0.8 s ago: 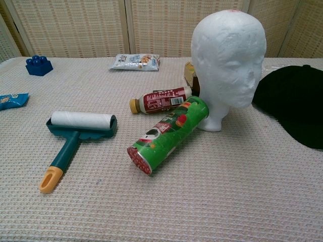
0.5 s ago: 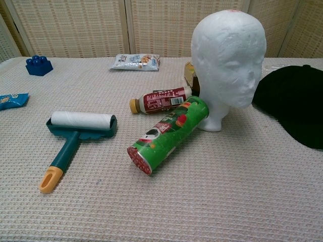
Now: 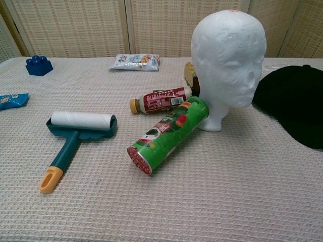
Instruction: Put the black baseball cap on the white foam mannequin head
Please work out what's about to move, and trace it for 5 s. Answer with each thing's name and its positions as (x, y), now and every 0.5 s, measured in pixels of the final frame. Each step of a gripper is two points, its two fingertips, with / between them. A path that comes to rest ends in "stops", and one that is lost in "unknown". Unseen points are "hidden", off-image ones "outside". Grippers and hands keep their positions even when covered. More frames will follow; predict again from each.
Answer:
black baseball cap: (303, 103) (303, 103) (303, 103) (302, 102) (302, 101) (302, 101) (299, 98) (297, 91) (301, 79) (306, 73) (308, 67)
black robot gripper: outside outside (318, 113)/(321, 130) (308, 106)/(310, 119) (303, 104)/(304, 113) (303, 105)/(304, 111) (306, 101)/(307, 106) outside outside outside outside

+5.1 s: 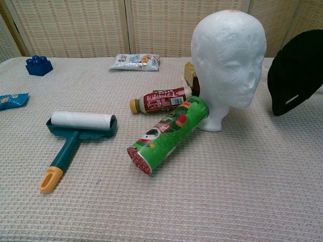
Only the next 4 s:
black baseball cap: (309, 66) (304, 20) (274, 3) (239, 0) (221, 0) (233, 9) (240, 33) (240, 42) (240, 42)
black robot gripper: outside outside outside outside outside (310, 0)/(312, 5) (305, 19)/(305, 27) (309, 5)/(306, 54) outside

